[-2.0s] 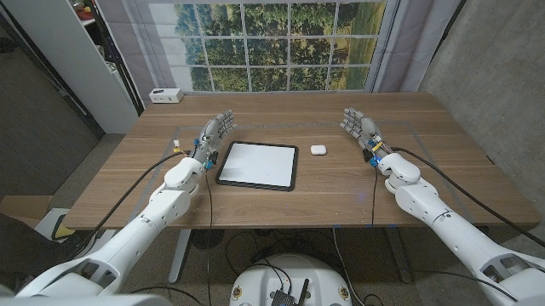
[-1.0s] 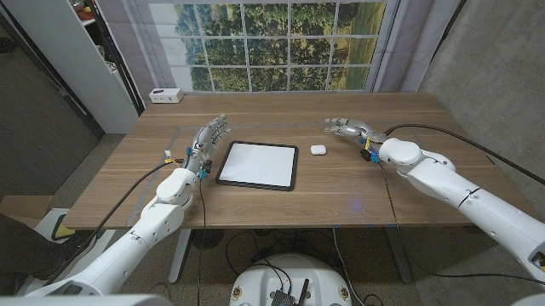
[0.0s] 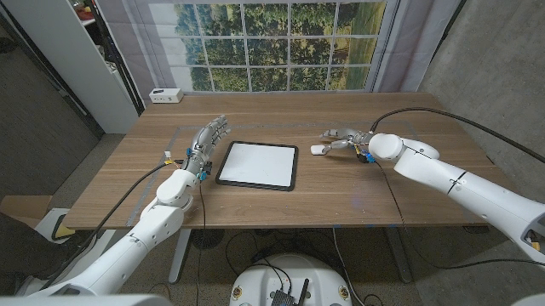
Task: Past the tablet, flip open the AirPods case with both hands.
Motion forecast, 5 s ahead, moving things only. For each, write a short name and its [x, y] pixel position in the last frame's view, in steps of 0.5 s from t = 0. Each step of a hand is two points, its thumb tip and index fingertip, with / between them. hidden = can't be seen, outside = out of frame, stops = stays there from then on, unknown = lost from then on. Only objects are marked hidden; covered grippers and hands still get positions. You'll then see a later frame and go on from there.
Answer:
white AirPods case: [318, 150] [317, 150] [317, 151] [317, 151] [313, 147] [307, 141] [297, 133] [286, 128] [277, 124] [271, 122] [266, 123]
left robot hand: [230, 130]/[224, 116] [230, 130]/[224, 115] [230, 130]/[225, 115] [232, 129]/[229, 114] [235, 128]/[237, 114] [239, 128]/[245, 114] [242, 128]/[251, 117] [246, 130]/[256, 121] [252, 131]/[263, 123] [255, 131]/[267, 124] [259, 132]/[271, 125]
right robot hand: [323, 151]/[319, 137] [323, 153]/[319, 140] [323, 154]/[319, 143] [322, 155]/[318, 144] [318, 152]/[313, 141] [313, 146]/[308, 134] [303, 139]/[298, 126] [292, 134]/[286, 120] [283, 130]/[277, 116] [277, 128]/[270, 114] [272, 129]/[265, 114]

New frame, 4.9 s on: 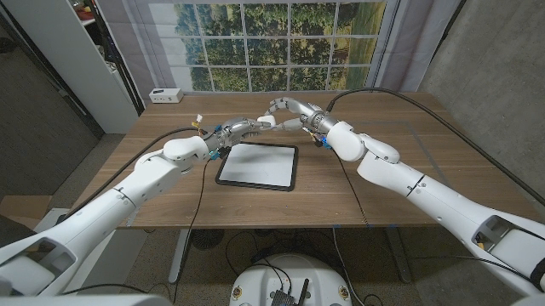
white AirPods case: [267, 122] [265, 124] [261, 124] [259, 123] [259, 125] [260, 126] [258, 125] stops
left robot hand: [259, 133]/[271, 125] [261, 132]/[270, 127] [260, 130]/[267, 127] [261, 128]/[255, 118] [263, 130]/[255, 120] [263, 131]/[255, 121] [262, 129]/[254, 120] stops
right robot hand: [272, 128]/[266, 114] [271, 130]/[263, 116] [268, 129]/[261, 115] [269, 130]/[260, 114] [263, 123]/[253, 111] [258, 122]/[248, 111] [258, 124]/[248, 116] [259, 123]/[251, 116] [261, 122]/[256, 113] stops

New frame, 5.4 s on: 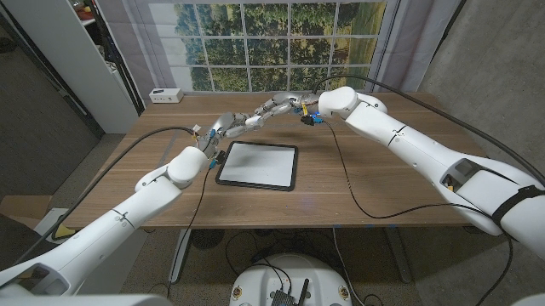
robot's right hand: [252, 122] [251, 120] [252, 119] [254, 116] [256, 113] [256, 111] [253, 111] stops

